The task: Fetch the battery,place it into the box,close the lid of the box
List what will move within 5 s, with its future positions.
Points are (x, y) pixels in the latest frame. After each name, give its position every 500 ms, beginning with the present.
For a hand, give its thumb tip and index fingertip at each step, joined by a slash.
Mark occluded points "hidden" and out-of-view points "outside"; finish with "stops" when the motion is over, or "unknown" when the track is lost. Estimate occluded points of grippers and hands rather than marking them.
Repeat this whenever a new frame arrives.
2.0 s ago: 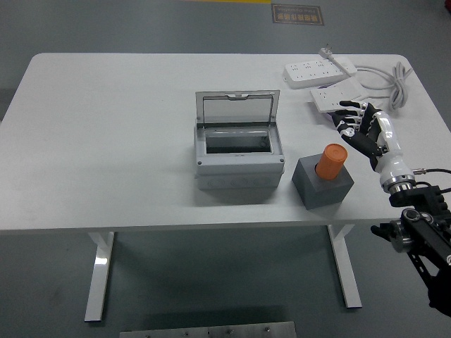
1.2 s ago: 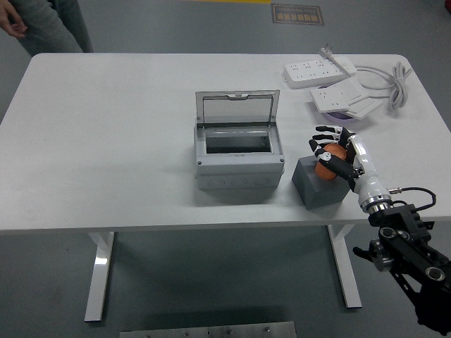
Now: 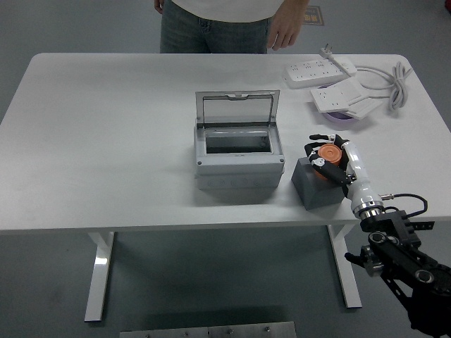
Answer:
orange cylindrical battery: (327, 163) (327, 163) (326, 164) (324, 161) (320, 144) (305, 121) (289, 119) (264, 122) (246, 124) (243, 125) (240, 128)
five-fingered robot hand: (307, 147)/(310, 137) (308, 149)/(309, 140) (309, 150)/(308, 143) (306, 147)/(305, 142) (300, 133)/(298, 127) (283, 124)/(280, 115) (273, 130)/(268, 116) (249, 135)/(243, 121) (232, 136)/(226, 123) (228, 136)/(223, 124) (224, 139)/(219, 128)
human hand on the left: (163, 6)/(162, 13) (140, 26)/(137, 36) (182, 81)/(170, 108) (208, 115)/(193, 142) (208, 120)/(194, 143) stops
human hand on the right: (270, 37)/(269, 47) (245, 44)/(247, 54) (256, 87)/(275, 109) (259, 114)/(280, 137) (259, 118)/(279, 135) stops

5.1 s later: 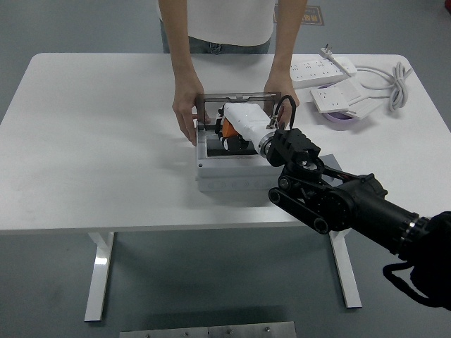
orange cylindrical battery: (240, 129) (241, 130) (243, 146) (245, 146) (244, 143) (244, 142) (244, 144) (245, 147) stops
five-fingered robot hand: (223, 140)/(218, 129) (220, 137)/(219, 127) (205, 134)/(221, 127) (204, 133)/(223, 125) (211, 124)/(229, 121) (215, 101)/(229, 101) (219, 80)/(230, 83) (207, 80)/(226, 76) (199, 96)/(225, 88) (204, 106)/(232, 100) (210, 109)/(239, 105)

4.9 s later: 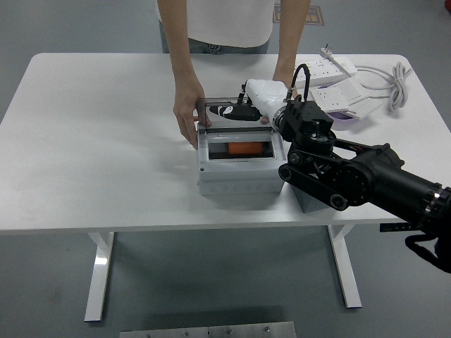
transparent hinged lid: (239, 114) (240, 123) (240, 127) (240, 133) (241, 142) stops
five-fingered robot hand: (211, 108)/(239, 104) (208, 113)/(237, 110) (205, 123)/(235, 117) (205, 128)/(235, 123) (203, 134)/(234, 127) (214, 121)/(244, 118) (250, 70)/(280, 73) (327, 25)/(331, 44) (397, 22)/(370, 37) (424, 35)/(392, 44) (431, 44)/(400, 50)
human hand on the left: (210, 125)/(197, 149) (209, 125)/(197, 149) (209, 125)/(197, 149) (210, 125)/(197, 149) (210, 121)/(194, 147) (120, 15)/(118, 23) outside outside outside outside outside
human hand on the right: (262, 122)/(283, 138) (263, 122)/(283, 137) (264, 122)/(284, 137) (264, 121)/(285, 135) (265, 115)/(286, 132) (206, 42)/(213, 54) outside outside outside outside outside

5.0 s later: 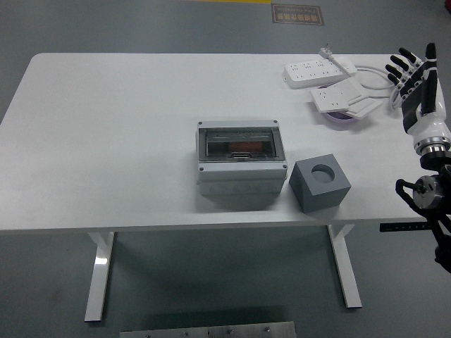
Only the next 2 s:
five-fingered robot hand: (431, 44)/(400, 50) (433, 42)/(397, 51) (428, 39)/(392, 49) (418, 36)/(383, 46) (407, 32)/(371, 43)

